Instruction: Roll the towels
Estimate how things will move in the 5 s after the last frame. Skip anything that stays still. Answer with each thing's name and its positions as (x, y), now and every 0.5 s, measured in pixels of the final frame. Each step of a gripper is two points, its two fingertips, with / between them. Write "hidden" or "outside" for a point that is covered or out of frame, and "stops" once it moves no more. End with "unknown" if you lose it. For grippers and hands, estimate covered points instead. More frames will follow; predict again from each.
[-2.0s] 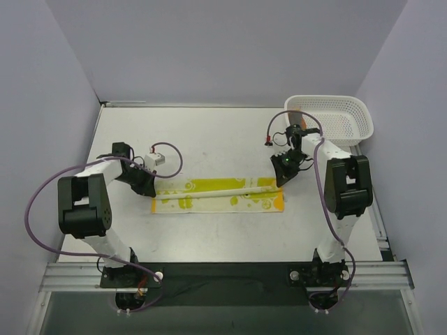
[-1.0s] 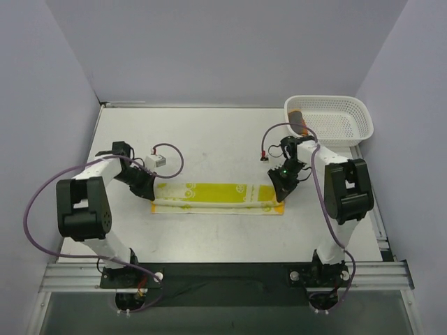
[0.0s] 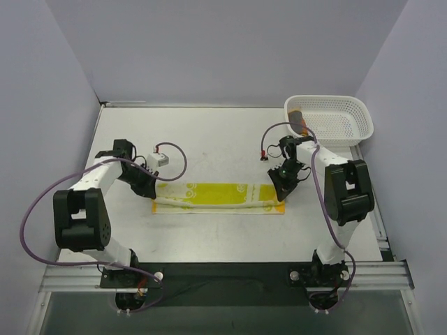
robot's left gripper: (155, 197)/(155, 197) (154, 205)/(158, 209) (157, 192)/(162, 197) (158, 195)/(163, 198) (164, 187)/(168, 189) (162, 188)/(164, 188) (164, 174)/(171, 175) (162, 178)/(171, 180) (162, 178)/(170, 180) (161, 179)/(170, 181) (164, 189)/(171, 190)
robot's right gripper: (279, 200)/(281, 199) (279, 203)/(285, 199) (272, 195)/(278, 193) (275, 192)/(279, 191) (269, 183)/(271, 183) (272, 182)/(274, 182) (280, 166)/(291, 165) (278, 186)/(288, 187) (277, 188)/(283, 189) (287, 186)/(289, 186) (274, 178)/(276, 178)

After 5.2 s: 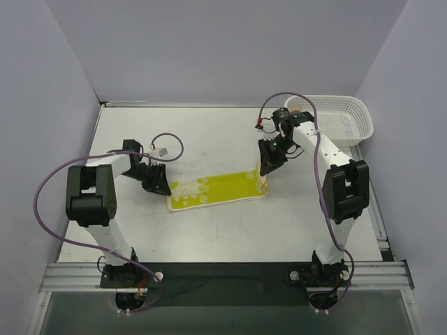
robot's left gripper: (167, 194)/(171, 193) (168, 194)/(172, 194) (169, 194)/(172, 194) (169, 194)/(173, 194) (178, 190)/(182, 191) (180, 192)/(181, 192) (180, 166)/(184, 168) (185, 180)/(190, 181) (190, 162)/(195, 163) (181, 173)/(187, 183) (196, 164)/(201, 167)
robot's right gripper: (261, 175)/(263, 174) (235, 184)/(237, 183) (231, 186)/(232, 185) (224, 189)/(228, 188) (243, 163)/(246, 163) (244, 195)/(246, 195) (247, 182)/(253, 182) (249, 200)/(251, 200) (235, 216)/(238, 216) (230, 179)/(236, 179) (227, 184)/(234, 185)

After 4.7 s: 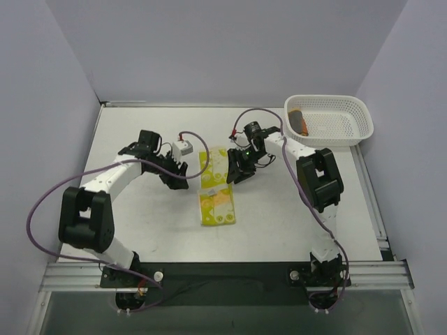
robot's left gripper: (183, 179)/(189, 187) (203, 168)/(207, 168) (206, 172)/(209, 171) (206, 172)/(209, 171) (206, 172)/(209, 171) (207, 172)/(210, 171) (208, 172)/(210, 171) (208, 172)/(210, 171) (208, 172)/(209, 172) (207, 172)/(211, 171) (193, 166)/(199, 168)
robot's right gripper: (228, 183)/(234, 183) (226, 185)/(233, 185) (224, 187)/(229, 187) (220, 187)/(225, 187) (221, 187)/(227, 188) (221, 183)/(227, 183) (218, 187)/(225, 188) (220, 188)/(223, 188) (224, 192)/(225, 193) (224, 192)/(226, 192) (225, 185)/(230, 185)

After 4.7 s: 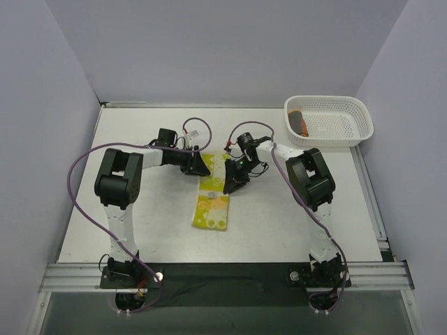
yellow-green patterned towel: (213, 192) (220, 186) (222, 184) (221, 184) (218, 188) stops
robot's left gripper: (205, 173)/(210, 172) (188, 165)/(193, 174) (210, 211)/(208, 222) (219, 218)/(218, 223) (214, 235)/(214, 235) (214, 220)/(214, 220) (207, 203)/(207, 203) (208, 203)/(208, 203) (209, 204)/(209, 204) (208, 203)/(208, 204) (188, 192)/(192, 202)
robot's right gripper: (224, 192)/(227, 192) (227, 183)/(235, 184) (228, 181)/(231, 181) (224, 204)/(227, 205) (222, 203)/(225, 203) (220, 201)/(222, 201) (219, 204)/(222, 204) (220, 199)/(225, 199) (225, 189)/(233, 191) (228, 208)/(230, 209) (229, 209)/(230, 209)

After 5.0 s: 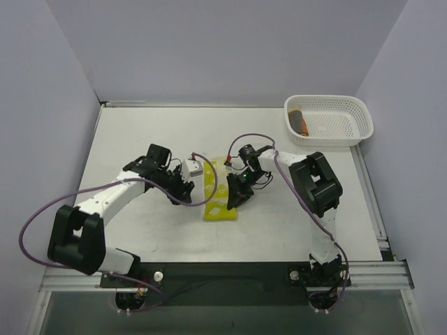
yellow-green patterned towel: (219, 189) (220, 189) (220, 189) (219, 190) (217, 190) (213, 192) (210, 194) (209, 194) (209, 197) (212, 200) (214, 200)
robot's left gripper: (188, 192)/(192, 202) (212, 211)/(209, 226) (213, 214)/(213, 216) (209, 215)/(209, 217) (210, 216)/(210, 216) (208, 219)/(208, 219) (203, 219)/(204, 219) (202, 219)/(202, 219) (196, 214)/(197, 214) (167, 185)/(170, 190) (200, 212)/(197, 225)
robot's right gripper: (229, 209)/(230, 209) (228, 209)/(230, 210) (227, 209)/(229, 210) (235, 190)/(244, 191) (259, 186)/(265, 182) (243, 214)/(247, 202) (215, 226)/(216, 208) (215, 222)/(215, 213) (213, 220)/(213, 217) (216, 222)/(216, 221) (216, 221)/(217, 221)

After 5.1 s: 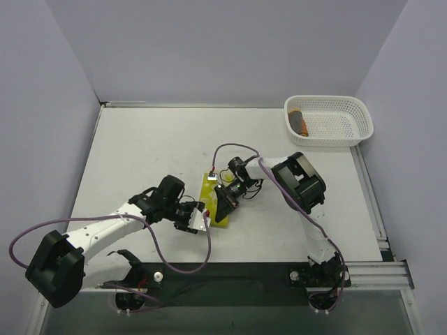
yellow-green patterned towel: (214, 200) (214, 200) (216, 196) (216, 194) (213, 193) (212, 193) (212, 193) (212, 199) (212, 211) (212, 216) (212, 217)
robot's left gripper: (203, 214)/(200, 227) (208, 209)/(204, 221) (209, 215)/(208, 219) (209, 212)/(209, 215) (207, 210)/(208, 211) (207, 210)/(207, 210) (206, 210)/(207, 210) (186, 196)/(187, 199) (155, 176)/(164, 195) (183, 205)/(183, 227) (200, 211)/(197, 230)
robot's right gripper: (217, 221)/(217, 221) (216, 221)/(217, 221) (219, 209)/(222, 210) (248, 173)/(254, 169) (248, 206)/(253, 196) (217, 220)/(219, 203) (212, 211)/(212, 207) (213, 217)/(213, 214) (212, 227)/(213, 226) (208, 230)/(210, 230) (207, 227)/(209, 227)

